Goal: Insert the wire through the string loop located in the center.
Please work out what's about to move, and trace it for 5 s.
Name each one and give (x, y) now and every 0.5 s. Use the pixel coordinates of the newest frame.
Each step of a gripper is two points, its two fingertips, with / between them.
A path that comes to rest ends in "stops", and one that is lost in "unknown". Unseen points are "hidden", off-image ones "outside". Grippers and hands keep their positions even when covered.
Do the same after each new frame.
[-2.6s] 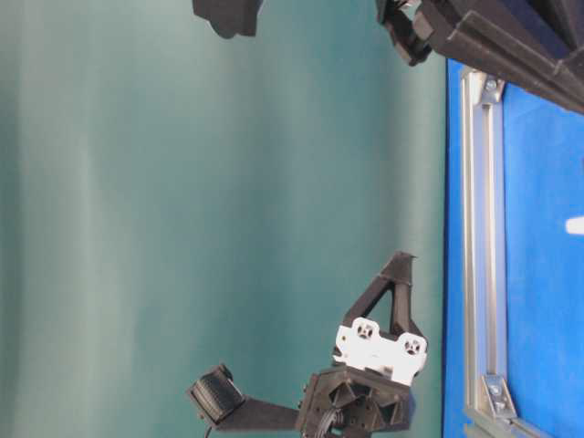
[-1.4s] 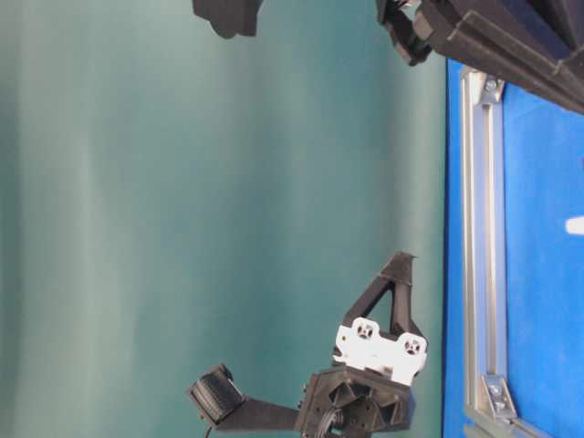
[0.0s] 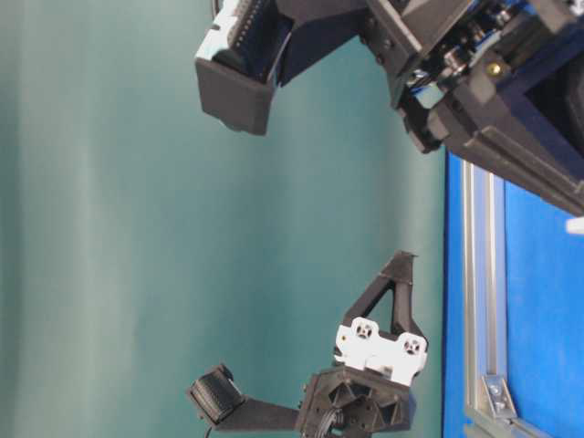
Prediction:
left gripper: (409, 253)/(412, 255) (445, 254)/(451, 256) (482, 255)/(489, 258) (518, 255)/(527, 260) (528, 262)/(550, 269) (537, 269)/(574, 278) (566, 285)/(582, 316) (582, 298)/(582, 355) (582, 297)/(582, 354) (582, 298)/(582, 346) (582, 302)/(582, 327)

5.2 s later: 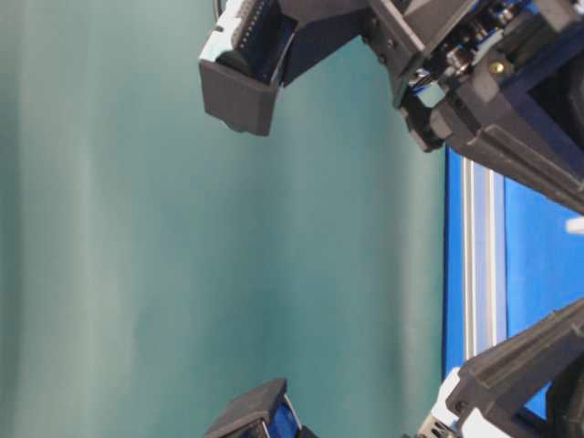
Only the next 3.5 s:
right gripper: (582, 210)/(582, 199) (582, 210)/(582, 177) (582, 212)/(582, 123) stops

